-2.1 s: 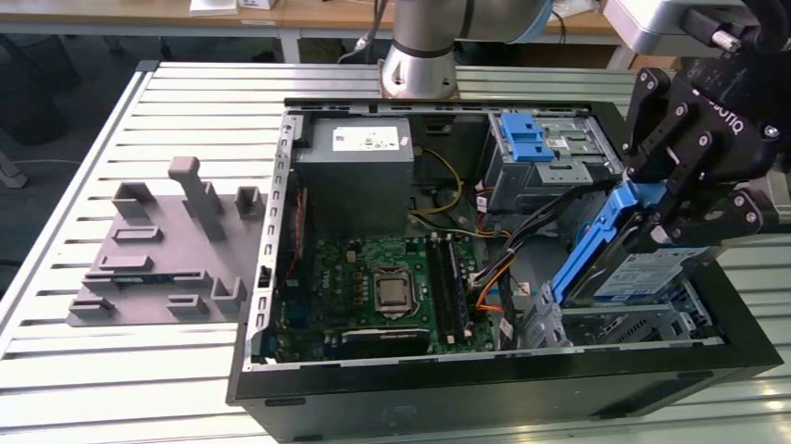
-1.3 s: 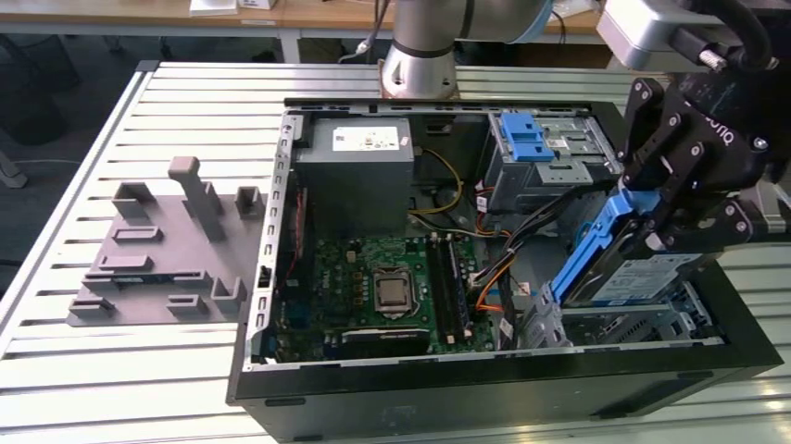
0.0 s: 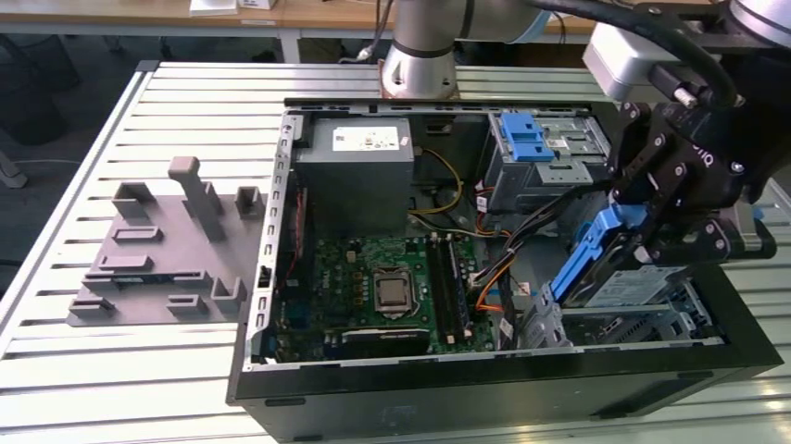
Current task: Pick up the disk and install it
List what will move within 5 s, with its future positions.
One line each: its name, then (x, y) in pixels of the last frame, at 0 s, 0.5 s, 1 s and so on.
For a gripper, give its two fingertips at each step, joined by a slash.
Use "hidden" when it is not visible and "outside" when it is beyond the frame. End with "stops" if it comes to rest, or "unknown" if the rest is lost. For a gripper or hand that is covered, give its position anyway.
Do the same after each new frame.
hard disk in blue caddy: (630, 265) (627, 270) (622, 275) (603, 303) (583, 329) stops
gripper: (611, 236)/(625, 264) (608, 240)/(621, 268) (605, 244)/(618, 272) (601, 243)/(617, 278) (600, 246)/(615, 280) (603, 260)/(607, 271) (602, 269)/(602, 269) (598, 273)/(598, 274) stops

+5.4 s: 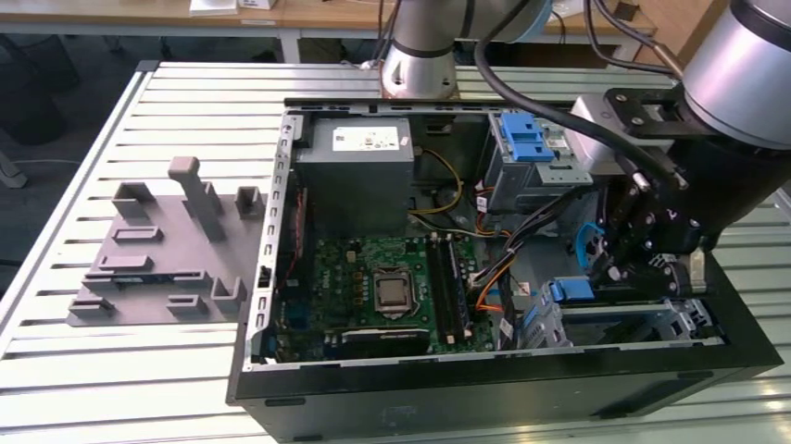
gripper: (603, 278)/(603, 279) (614, 278)/(615, 279) (631, 278)/(631, 278) (643, 277)/(643, 277) (646, 271)/(646, 272) (647, 262)/(647, 262) (644, 252)/(645, 253) (644, 249)/(644, 250) (644, 248)/(644, 248) (643, 244)/(643, 244) (644, 240)/(644, 240)

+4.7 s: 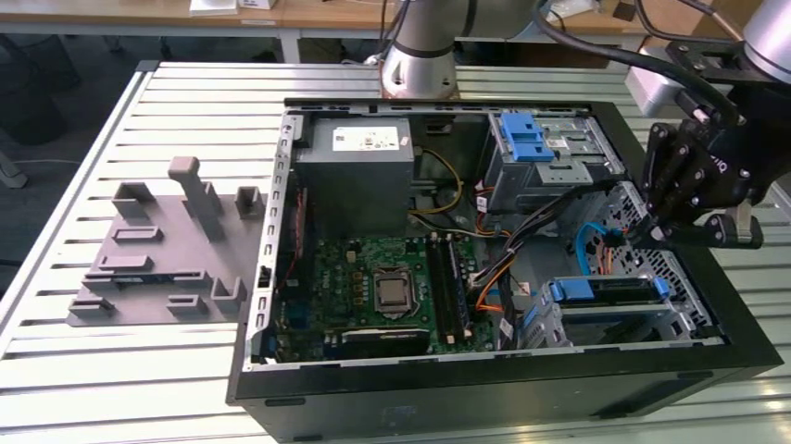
gripper: (643, 242)/(643, 243) (645, 238)/(645, 239) (646, 233)/(646, 234) (646, 231)/(646, 231) (649, 231)/(649, 232) (648, 229)/(648, 230) (644, 222)/(648, 232) (643, 218)/(647, 230) (643, 220)/(647, 232) stops

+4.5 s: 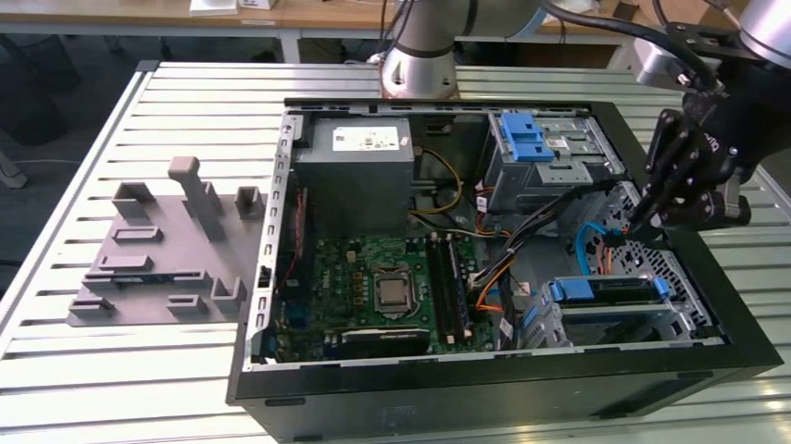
gripper: (641, 223)/(645, 234) (637, 222)/(641, 233) (637, 223)/(641, 235) (639, 227)/(640, 232) (639, 231)/(640, 236) (640, 235)/(642, 241) (640, 238)/(642, 244) (641, 244)/(644, 250) (642, 248)/(644, 254) (642, 252)/(645, 258) (638, 254)/(641, 260)

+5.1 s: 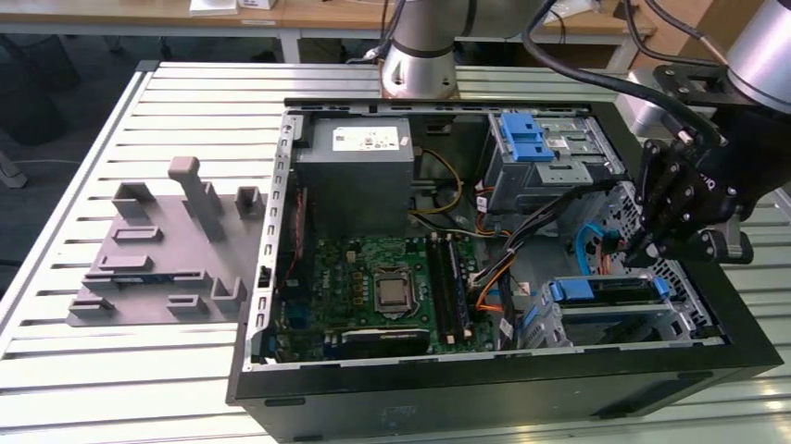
gripper: (637, 254)/(640, 260) (635, 253)/(638, 258) (633, 255)/(635, 261) (633, 257)/(635, 263) (634, 262)/(636, 268) (633, 264)/(636, 270) (634, 266)/(637, 272) (635, 267)/(637, 274) stops

